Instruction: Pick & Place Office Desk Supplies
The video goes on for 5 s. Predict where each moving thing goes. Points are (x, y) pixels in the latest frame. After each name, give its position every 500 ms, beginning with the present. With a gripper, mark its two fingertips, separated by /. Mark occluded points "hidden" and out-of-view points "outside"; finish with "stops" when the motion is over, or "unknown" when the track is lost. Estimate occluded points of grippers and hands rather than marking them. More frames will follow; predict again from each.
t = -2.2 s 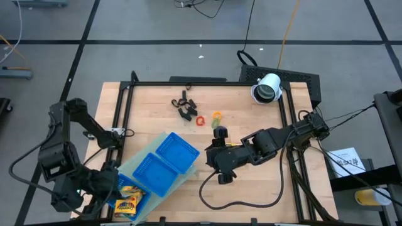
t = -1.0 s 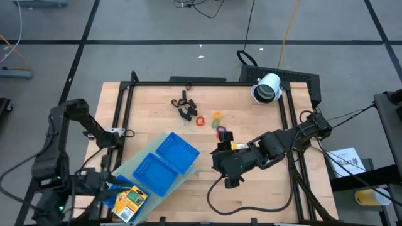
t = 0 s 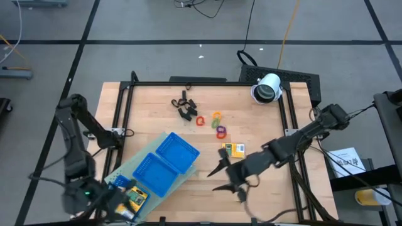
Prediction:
robot's left gripper: (138, 221)/(135, 225) (121, 225)/outside (150, 210)/(148, 215) (140, 188)/(138, 192) (120, 179)/(119, 183) (121, 179)/(120, 182) (124, 176)/(123, 179) (129, 178)/(128, 182) (130, 177)/(129, 181) (118, 181)/(117, 185) (122, 178)/(122, 182)
robot's right gripper: (214, 190)/(209, 178) (227, 179)/(222, 167) (226, 175)/(222, 163) (223, 170)/(220, 158) (221, 166)/(219, 154) stops

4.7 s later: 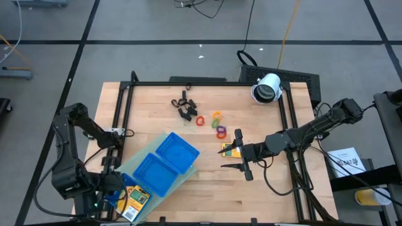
yellow battery pack: (233, 150) (233, 150) (233, 150) (233, 150) (233, 150) (233, 150) (233, 150) (231, 149) (230, 147) (222, 149) (218, 146)
robot's left gripper: (120, 181)/(119, 185) (122, 177)/(121, 180) (130, 172)/(129, 176) (130, 173)/(129, 177) (135, 185)/(134, 190) (146, 166)/(147, 171) (166, 162)/(166, 166) (172, 160)/(172, 164) (173, 157)/(173, 162) (173, 157)/(173, 161) (176, 151)/(176, 155)
robot's right gripper: (221, 165)/(218, 153) (221, 165)/(218, 154) (221, 165)/(218, 154) (221, 165)/(218, 154) (222, 166)/(219, 155) (229, 152)/(230, 142) (225, 159)/(225, 148) (224, 151)/(227, 141) (225, 147)/(225, 145) (216, 152)/(216, 152) (218, 149)/(218, 149)

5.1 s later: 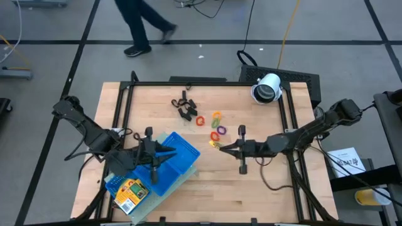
yellow battery pack: (217, 146) (224, 154) (222, 158) (222, 160) (190, 173) (134, 195) (126, 199) (125, 201) (125, 198) (123, 194) (122, 193)
robot's left gripper: (178, 149)/(179, 153) (203, 144)/(204, 158) (222, 144)/(221, 162) (220, 161)/(219, 163) (190, 168)/(189, 170) (137, 199)/(135, 201) (128, 199)/(127, 201) (128, 196)/(124, 204) (125, 189)/(120, 197) (120, 178)/(115, 186) (130, 158)/(127, 166)
robot's right gripper: (220, 149)/(220, 149) (233, 156)/(233, 156) (233, 161)/(233, 161) (231, 160)/(231, 160) (236, 161)/(234, 156) (234, 163)/(232, 157) (235, 162)/(232, 157) (235, 162)/(232, 157) (234, 163)/(232, 158) (233, 165)/(231, 159) (231, 166)/(229, 161)

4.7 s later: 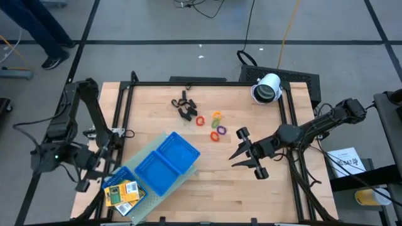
robot's left gripper: (124, 168)/(120, 176) (140, 158)/(138, 166) (174, 133)/(173, 141) (182, 114)/(181, 121) (167, 92)/(169, 96) (174, 83)/(179, 85) (191, 80)/(195, 81) (187, 83)/(194, 84) (189, 85)/(198, 87) (195, 87)/(201, 89) (187, 83)/(192, 84)
robot's right gripper: (232, 165)/(230, 160) (229, 168)/(227, 163) (219, 143)/(219, 140) (223, 122)/(224, 119) stops

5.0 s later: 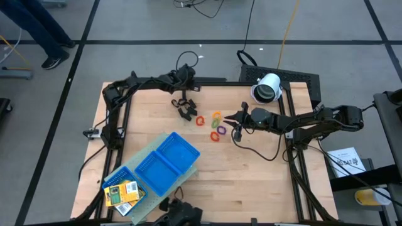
black hair tie: hidden hidden hidden hidden hidden hidden (167, 157) (164, 162) (161, 166) (159, 170) hidden
robot's left gripper: (187, 83)/(192, 84) (189, 87)/(192, 87) (187, 86)/(187, 86) (193, 90)/(193, 90) (203, 86)/(203, 86) (193, 111)/(193, 111) (163, 157)/(163, 157) (153, 169)/(153, 170) (156, 165)/(156, 166) (155, 168)/(156, 171) (153, 161)/(155, 171)

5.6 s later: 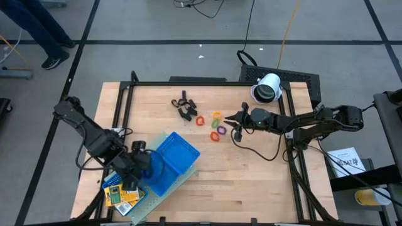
black hair tie: hidden hidden (162, 182) (164, 171) stops
robot's left gripper: (150, 165)/(147, 176) (160, 170)/(160, 181) (165, 172)/(167, 181) (176, 147)/(179, 156) (177, 95)/(185, 100) (193, 98)/(200, 103) (193, 106)/(199, 110) (188, 109)/(195, 114) (185, 111)/(191, 116) (188, 113)/(190, 113) (197, 110)/(197, 110)

